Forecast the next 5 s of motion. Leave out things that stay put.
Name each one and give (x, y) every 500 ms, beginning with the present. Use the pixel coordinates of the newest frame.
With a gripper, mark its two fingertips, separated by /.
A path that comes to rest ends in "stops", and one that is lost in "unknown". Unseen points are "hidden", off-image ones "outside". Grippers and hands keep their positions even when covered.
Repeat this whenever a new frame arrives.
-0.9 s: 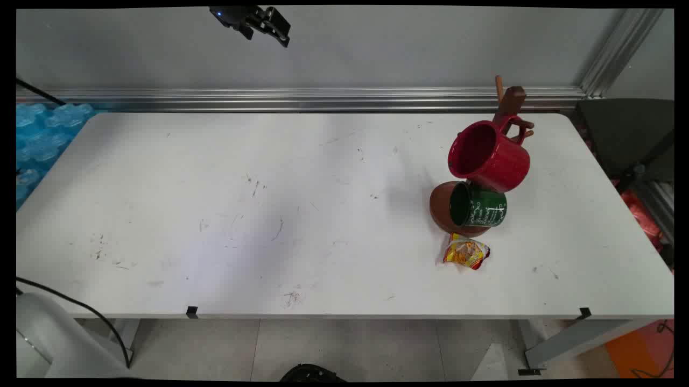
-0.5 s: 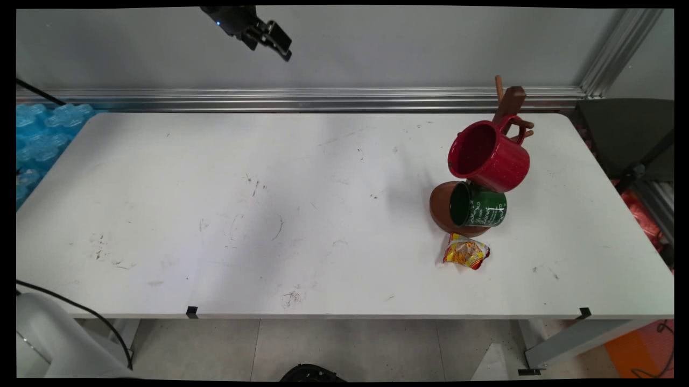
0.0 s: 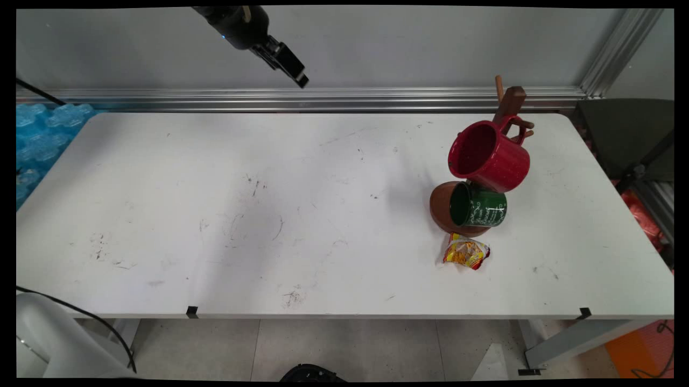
red mug: (490, 155) (490, 155) (490, 155) (490, 155) (490, 155) (490, 155) (490, 155) (492, 155) (500, 157) (508, 158) (517, 161)
black robot gripper: (304, 84)/(277, 69) (329, 108)/(303, 90) (380, 126)/(348, 105) (439, 146)/(403, 120) (484, 162)/(445, 133) (510, 174)/(468, 145) (521, 179)/(480, 153) (522, 178)/(486, 157) (529, 177)/(500, 161) (535, 175)/(514, 165) (543, 176)/(527, 169)

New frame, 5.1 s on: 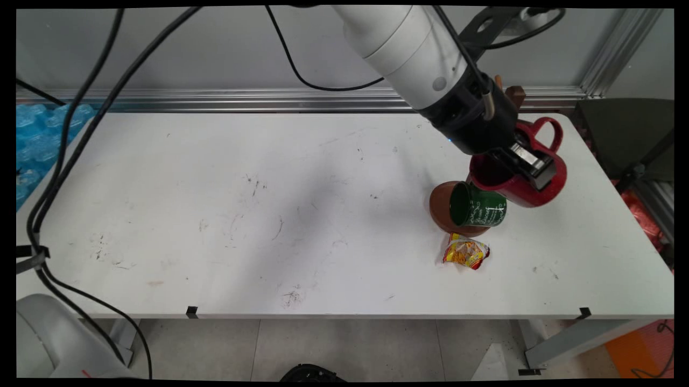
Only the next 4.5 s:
red mug: (520, 163) (499, 170) (433, 156) (363, 120) (325, 104) (300, 115) (276, 126) (263, 135) (261, 143) (263, 149)
black robot gripper: (546, 177)/(530, 171) (522, 188)/(510, 180) (445, 174)/(437, 164) (370, 140)/(366, 130) (330, 124)/(327, 113) (302, 133)/(301, 122) (274, 143)/(274, 132) (260, 151)/(261, 140) (256, 158)/(258, 147) (258, 163)/(260, 152)

